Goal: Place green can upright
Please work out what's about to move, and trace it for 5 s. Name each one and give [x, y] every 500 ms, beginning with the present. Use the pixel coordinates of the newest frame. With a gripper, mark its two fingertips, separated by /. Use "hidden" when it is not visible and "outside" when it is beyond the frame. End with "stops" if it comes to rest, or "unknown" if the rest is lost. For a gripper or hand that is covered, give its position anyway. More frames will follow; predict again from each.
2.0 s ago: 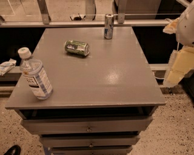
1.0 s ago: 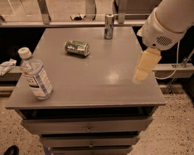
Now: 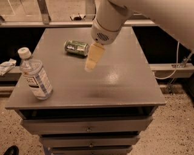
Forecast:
green can: [77, 48] [77, 48] [77, 48] [77, 48] [77, 49] [77, 49] [78, 48] [78, 45] [79, 41] [82, 40] [87, 43]
robot gripper with yellow fingers: [88, 70]/[96, 33] [86, 68]/[94, 32] [81, 62]/[89, 30] [72, 58]/[81, 30] [67, 57]/[76, 32] [65, 57]/[73, 36] [69, 55]/[74, 43] [70, 51]/[74, 41] [70, 48]/[75, 37] [73, 46]/[77, 36] [77, 48]/[81, 37]

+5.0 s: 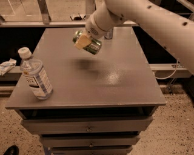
green can: [87, 43] [95, 40] [103, 41] [110, 43] [117, 45] [122, 48] [127, 51] [126, 53] [127, 56] [127, 59] [129, 61]
robot gripper with yellow fingers: [77, 48]/[81, 37] [85, 44]/[89, 32] [93, 43]/[97, 32] [100, 45]/[104, 34] [107, 46]/[112, 35] [113, 47]/[118, 38] [119, 49]/[123, 40] [119, 50]/[124, 42] [119, 53]/[124, 45] [120, 59]/[127, 47] [120, 68]/[135, 48]

